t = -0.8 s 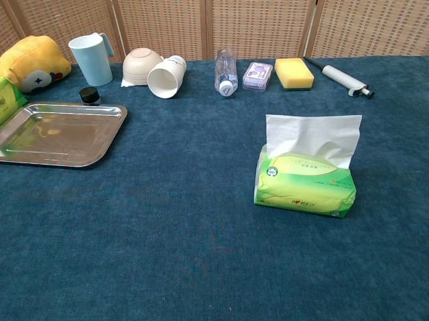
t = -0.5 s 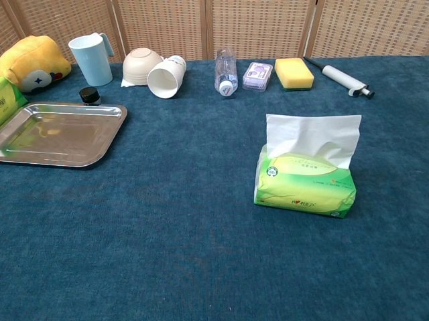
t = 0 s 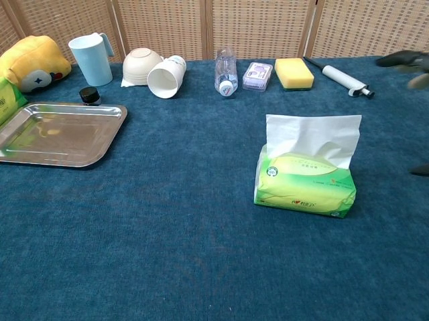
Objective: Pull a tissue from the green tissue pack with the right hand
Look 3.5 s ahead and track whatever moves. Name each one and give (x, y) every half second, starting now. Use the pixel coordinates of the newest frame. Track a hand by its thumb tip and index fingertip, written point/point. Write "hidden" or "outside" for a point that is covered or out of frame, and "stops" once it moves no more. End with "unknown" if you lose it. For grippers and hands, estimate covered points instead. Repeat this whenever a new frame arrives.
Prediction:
white tissue: (312, 140) (312, 140) (310, 144) (292, 91) (242, 128) (201, 214) (186, 254) (181, 259)
right robot hand: (411, 171)/(377, 62) (324, 177)/(296, 114) (303, 144)/(309, 131) (255, 58)/(273, 47) (183, 109)/(200, 100) (153, 222)/(123, 163) (214, 215)/(144, 109) (354, 155)/(301, 40)

